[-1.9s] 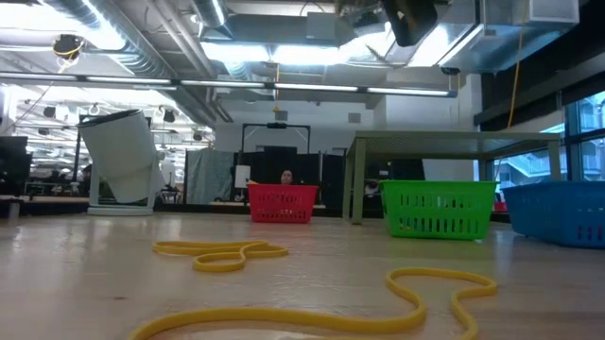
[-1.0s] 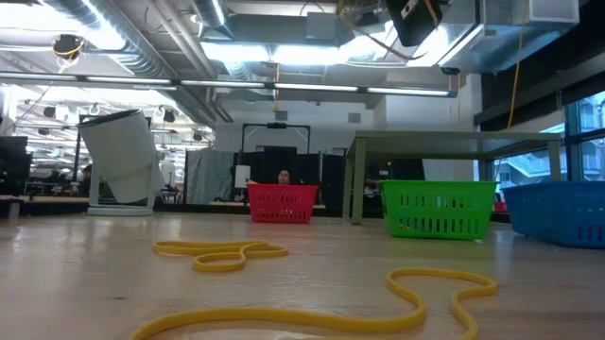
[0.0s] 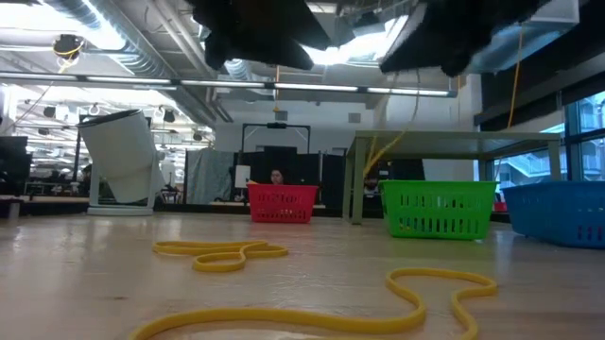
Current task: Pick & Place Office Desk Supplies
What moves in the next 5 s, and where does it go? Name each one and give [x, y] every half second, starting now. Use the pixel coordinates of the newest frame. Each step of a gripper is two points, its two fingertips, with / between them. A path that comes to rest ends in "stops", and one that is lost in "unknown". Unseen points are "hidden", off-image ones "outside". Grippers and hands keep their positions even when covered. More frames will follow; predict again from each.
yellow rubber band: [397, 118] [413, 161] [417, 172] [418, 175] [419, 184] [420, 199] [422, 213] stops
yellow rubber band: [221, 254] [221, 254] [221, 254] [221, 254] [221, 254] [221, 253] [221, 253] [249, 213] [277, 174] [305, 120] [331, 9]
robot's left gripper: [314, 65]/[328, 48] [309, 56]/[323, 36] [306, 49]/[319, 27] [289, 24]/outside [16, 150]/outside [190, 128]/[183, 109] [243, 253]/[246, 266] [242, 280]/[242, 291] [274, 241]/[274, 242] [322, 74]/[322, 74] outside
robot's right gripper: [381, 68]/[381, 68] [400, 132]/[400, 132] [406, 152]/[406, 153] [409, 154]/[409, 154] [408, 151]/[410, 156] [403, 148]/[410, 157] [403, 148]/[410, 157] [403, 147]/[410, 157] [397, 128]/[405, 139] [382, 60]/[383, 85] outside/[365, 24]

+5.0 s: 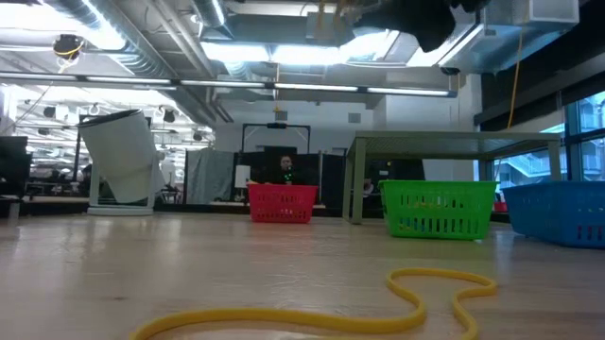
yellow rubber band: [331, 9] [358, 17] hidden hidden hidden [357, 5] [362, 11] [365, 14] [365, 10] [373, 23] [406, 89]
robot's right gripper: outside/[365, 24] outside outside outside outside outside outside outside outside outside [393, 94]/[393, 94]

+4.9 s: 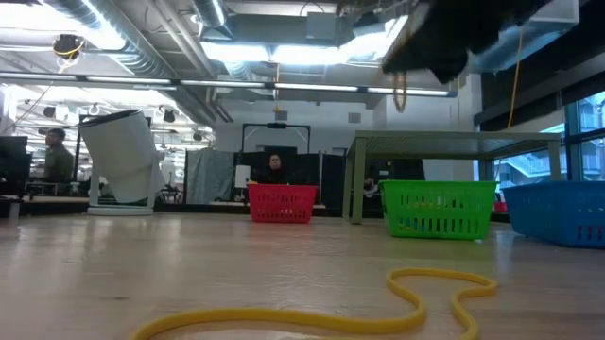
yellow rubber band: [401, 72] [427, 156] [418, 167] [417, 185] [421, 207] stops
robot's left gripper: outside outside outside outside [139, 102]/[140, 86] outside outside outside outside [117, 86]/[117, 86] outside
robot's right gripper: [383, 68]/[383, 68] [421, 162]/[421, 162] [424, 174]/[425, 175] [419, 170]/[424, 174] [417, 169]/[425, 175] [414, 167]/[423, 173] [414, 167]/[422, 173] [414, 167]/[422, 173] [413, 166]/[422, 173] [402, 153]/[411, 163] [379, 43]/[373, 74]

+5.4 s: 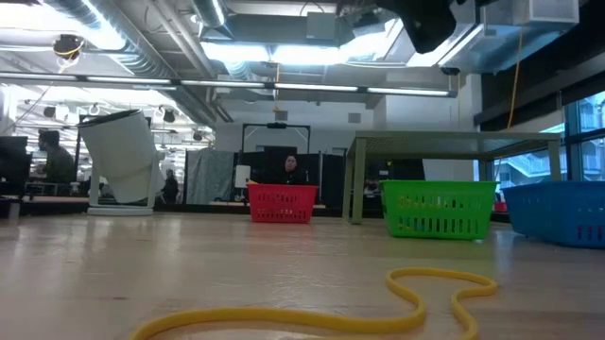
small black clip: hidden hidden hidden hidden hidden hidden [389, 14] [421, 97] [437, 153] [432, 162] hidden
robot's left gripper: outside outside outside outside outside outside [383, 14]/outside [380, 4]/outside [364, 27]/[382, 2] [344, 27]/outside [209, 62]/[200, 11]
robot's right gripper: outside outside outside outside outside outside [387, 25]/[387, 26] [421, 129]/[421, 129] [442, 189]/[443, 189] [420, 176]/[421, 177] [419, 174]/[422, 179]

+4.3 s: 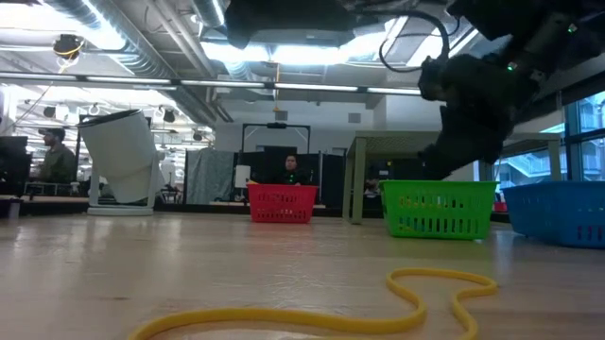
robot's left gripper: [357, 24]/outside [283, 56]/[293, 22] [84, 34]/outside outside outside outside outside outside [125, 30]/[124, 29] outside outside
robot's right gripper: [424, 179]/[425, 180] [419, 175]/[422, 178] [413, 170]/[419, 177] [410, 167]/[419, 177] [409, 166]/[418, 176] [409, 166]/[418, 176] [408, 166]/[417, 176] [404, 161]/[413, 173] [398, 155]/[408, 168] [383, 127]/[389, 144] outside/[381, 21]

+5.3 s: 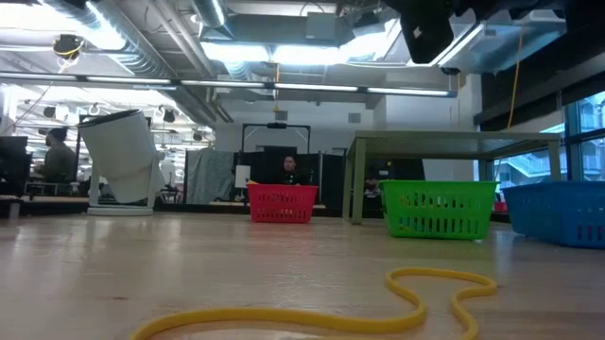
teal rubber band: hidden hidden [350, 37] [341, 30] [349, 26] [365, 18] [364, 26] [357, 33] [376, 62] [411, 131] [430, 169]
robot's left gripper: outside [374, 3]/[374, 3] [374, 16]/[374, 16] [349, 15]/[349, 15] [350, 2]/[350, 2] [366, 10]/[366, 10] [367, 14]/[368, 14] [367, 12]/[367, 12] [358, 8]/[370, 0] [299, 34]/[319, 30] [328, 31]/[347, 15]
robot's right gripper: outside outside/[361, 1] outside/[344, 8] outside/[350, 9] outside/[371, 24] outside/[356, 14] outside/[353, 23] [362, 6]/[360, 8] [360, 44]/[360, 45] [406, 133]/[406, 133] [437, 189]/[438, 189]

